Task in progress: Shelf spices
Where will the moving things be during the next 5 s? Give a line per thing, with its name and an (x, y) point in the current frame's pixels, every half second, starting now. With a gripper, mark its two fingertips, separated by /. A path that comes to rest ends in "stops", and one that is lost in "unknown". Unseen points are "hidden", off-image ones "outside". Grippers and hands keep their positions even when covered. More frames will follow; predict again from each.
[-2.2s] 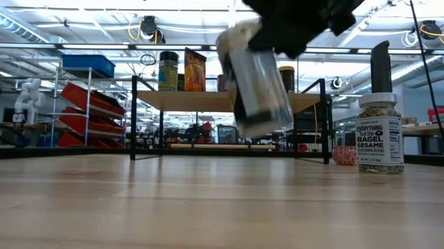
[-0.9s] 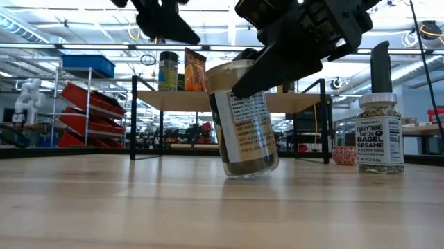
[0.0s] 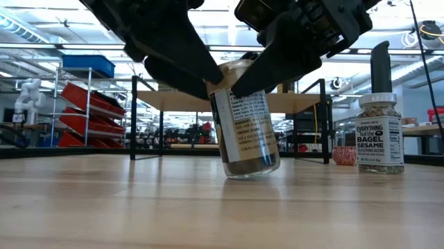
glass furikake jar with tan lid: (243, 120) (249, 118) (250, 120) (251, 122) (253, 122) (236, 98) (201, 53) (137, 40) (109, 53) (87, 69) (75, 90)
robot's left gripper: (214, 98)/(222, 82) (220, 105)/(232, 90) (228, 102)/(242, 80) (242, 109)/(259, 87) (255, 116)/(278, 101) (259, 111)/(277, 101) (213, 50)/(220, 32) (147, 39)/(151, 24) (119, 43)/(128, 23) (96, 66)/(109, 59) (76, 90)/(98, 88)
robot's right gripper: (231, 94)/(218, 105) (238, 92)/(222, 105) (241, 87)/(222, 105) (261, 15)/(236, 52) (303, 1)/(271, 38) (303, 3)/(272, 38) outside/(276, 12) outside/(290, 12) outside/(265, 1) outside/(246, 13) outside/(245, 15)

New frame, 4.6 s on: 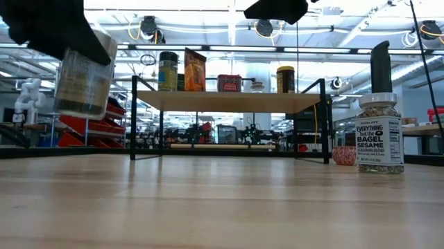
glass furikake jar with tan lid: (85, 74) (71, 95) (70, 110) (70, 118) (70, 125) stops
robot's left gripper: (94, 71)/(108, 66) (72, 89)/(96, 86) (70, 101)/(95, 101) (69, 111)/(95, 116) (70, 111)/(96, 116) (69, 111)/(95, 116) (74, 101)/(105, 103) (81, 64)/(103, 61) (71, 24)/outside (101, 76)/(45, 77) (102, 91)/(46, 86)
robot's right gripper: outside/(245, 16) outside/(245, 15) outside/(245, 14) outside/(243, 7) outside/(244, 8) outside/(244, 8) outside/(244, 7) outside/(245, 7) outside/(246, 4) outside/(247, 7) outside/(253, 11)

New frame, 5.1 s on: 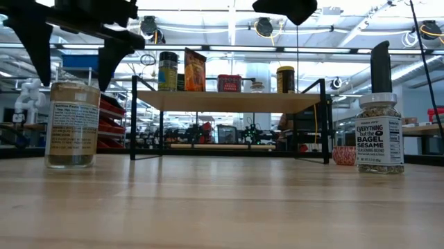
glass furikake jar with tan lid: (73, 125) (73, 125) (75, 126) (75, 126) (80, 126) (82, 126) (83, 126) stops
robot's left gripper: (102, 92)/(47, 86) (102, 93)/(49, 86) (106, 97)/(55, 93) (105, 98)/(51, 93) (109, 97)/(57, 93) (106, 88)/(54, 84) (110, 97)/(57, 96) (107, 93)/(54, 92) (109, 93)/(59, 93) (111, 96)/(59, 96) (114, 102)/(63, 101)

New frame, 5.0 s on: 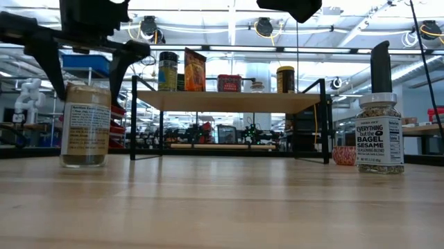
glass furikake jar with tan lid: (86, 127) (85, 126) (91, 112) (85, 105) (69, 107) (63, 114) (59, 118) (59, 123) (56, 127) (60, 127) (67, 127)
robot's left gripper: (114, 102)/(63, 101) (106, 109)/(64, 107) (105, 95)/(73, 88) (94, 92)/(96, 84) (63, 86)/(85, 89) (50, 94)/(73, 101) (50, 96)/(69, 101) (50, 109)/(70, 112) (48, 109)/(69, 111) (55, 111)/(77, 111) (62, 103)/(83, 102)
robot's right gripper: outside/(258, 5) outside/(258, 5) outside/(258, 5) outside outside outside outside outside outside outside outside

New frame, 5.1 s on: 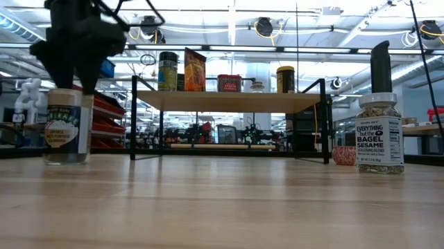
robot's left gripper: (68, 97)/(89, 94) (61, 73)/(78, 70) (109, 37)/(123, 29) (131, 12)/(135, 9) (144, 0)/outside (142, 6)/(150, 8) stops
robot's right gripper: outside outside outside outside outside outside (283, 11)/(285, 19) (289, 32)/(290, 39) (285, 59)/(285, 66) (283, 72)/(284, 78) (287, 79)/(287, 83)

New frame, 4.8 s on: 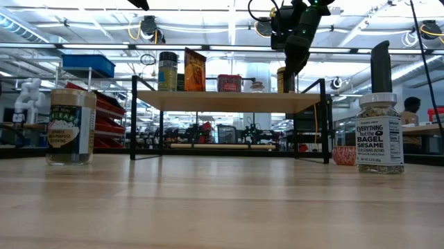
dark spice jar with yellow lid: (286, 80) (286, 80) (286, 80) (286, 79) (287, 79) (289, 61) (292, 42) (300, 32) (311, 25) (321, 17) (327, 15)
robot's left gripper: (141, 7)/(148, 10) (141, 7)/(148, 10) (141, 7)/(148, 10) (141, 7)/(148, 10) (141, 7)/(148, 10) (141, 7)/(148, 10) outside outside outside outside outside
robot's right gripper: (285, 79)/(286, 83) (288, 80)/(289, 84) (286, 79)/(286, 83) (285, 80)/(285, 82) (287, 77)/(286, 80) (287, 47)/(285, 54) (292, 28)/(292, 38) (303, 23)/(309, 32) (317, 16)/(329, 24) (323, 3)/(328, 15) outside

